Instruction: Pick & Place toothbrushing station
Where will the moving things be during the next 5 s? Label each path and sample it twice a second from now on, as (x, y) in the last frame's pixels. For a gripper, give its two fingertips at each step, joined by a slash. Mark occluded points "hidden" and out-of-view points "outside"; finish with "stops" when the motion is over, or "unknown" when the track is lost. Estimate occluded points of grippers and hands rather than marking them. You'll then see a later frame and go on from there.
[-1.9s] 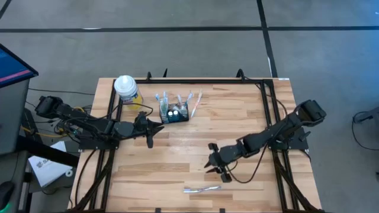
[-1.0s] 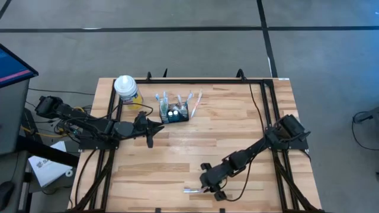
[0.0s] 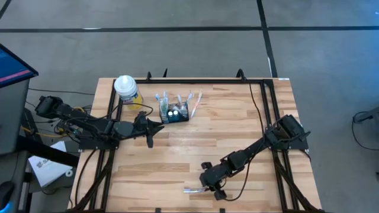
blue and white wrapped toothbrush: (201, 189) (202, 189) (200, 188) (199, 185) (197, 175) (197, 162) (198, 150) (196, 139) (192, 133) (189, 131) (189, 130)
robot's left gripper: (164, 124)/(164, 126) (164, 124)/(164, 126) (164, 124)/(164, 126) (164, 124)/(164, 126) (164, 124)/(164, 126) (164, 123)/(165, 126) (164, 123)/(165, 126) (165, 122)/(165, 124) (170, 124)/(170, 127) (172, 126)/(172, 129) (181, 127)/(182, 132)
robot's right gripper: (205, 191)/(204, 188) (206, 191)/(204, 187) (203, 190)/(202, 186) (201, 188)/(201, 188) (199, 176)/(199, 176) (200, 162)/(200, 162) (201, 148)/(201, 148) (198, 139)/(198, 139) (195, 135)/(195, 135) (193, 132)/(193, 132) (193, 132)/(193, 132)

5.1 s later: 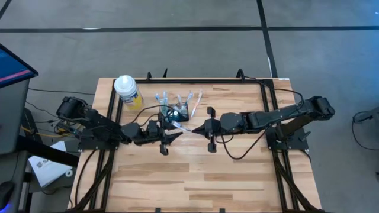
blue and white wrapped toothbrush: (189, 130) (188, 130) (188, 129) (187, 129) (187, 128) (187, 127) (182, 125) (175, 122) (168, 120) (166, 114) (163, 110)
robot's left gripper: (182, 127)/(183, 132) (181, 124)/(182, 133) (186, 123)/(187, 131) (186, 124)/(187, 129) (186, 126)/(186, 127) (187, 126)/(187, 127) (181, 124)/(181, 124) (172, 120)/(172, 121) (168, 113)/(168, 113) (166, 108)/(166, 108) (163, 103)/(163, 104)
robot's right gripper: (193, 132)/(193, 132) (192, 131)/(192, 131) (192, 131)/(192, 131) (192, 131)/(192, 131) (192, 129)/(192, 129) (193, 129)/(193, 124) stops

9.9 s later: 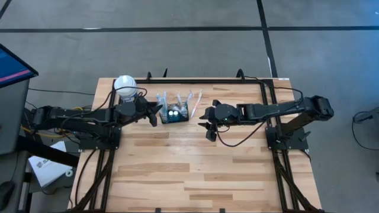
robot's left gripper: (160, 102)/(162, 105) (158, 99)/(163, 105) (157, 100)/(162, 106) (159, 108)/(162, 114) stops
robot's right gripper: (199, 124)/(200, 119) (198, 124)/(200, 119) (199, 120)/(201, 115) (200, 111)/(202, 107) (202, 102)/(204, 99) (198, 103)/(200, 102) (199, 101)/(201, 100) stops

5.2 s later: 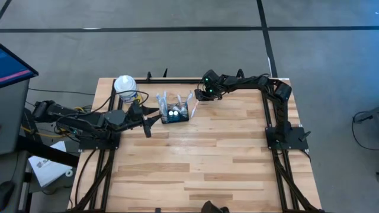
robot's right gripper: (199, 100)/(201, 100) (199, 100)/(201, 100) (199, 101)/(201, 101) (199, 102)/(201, 102) (198, 104)/(200, 104) (199, 106)/(201, 106) (196, 105)/(198, 104) (196, 106)/(198, 105) (196, 106)/(198, 105) (198, 108)/(198, 108) (202, 107)/(202, 106)

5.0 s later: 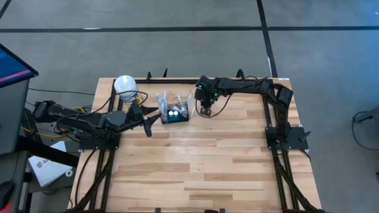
pink and white wrapped toothbrush: (195, 104) (196, 104) (196, 107) (196, 110) (193, 108) (192, 107) (193, 105) (195, 102) hidden hidden (201, 120)
robot's right gripper: (201, 106)/(201, 106) (196, 103)/(196, 103) (195, 112)/(195, 111) (195, 120)/(191, 114) (195, 118)/(192, 113) (194, 117)/(194, 116) (195, 115)/(194, 115) (194, 106)/(194, 106) (198, 103)/(198, 103) (197, 107)/(197, 107) (190, 125)/(190, 125)

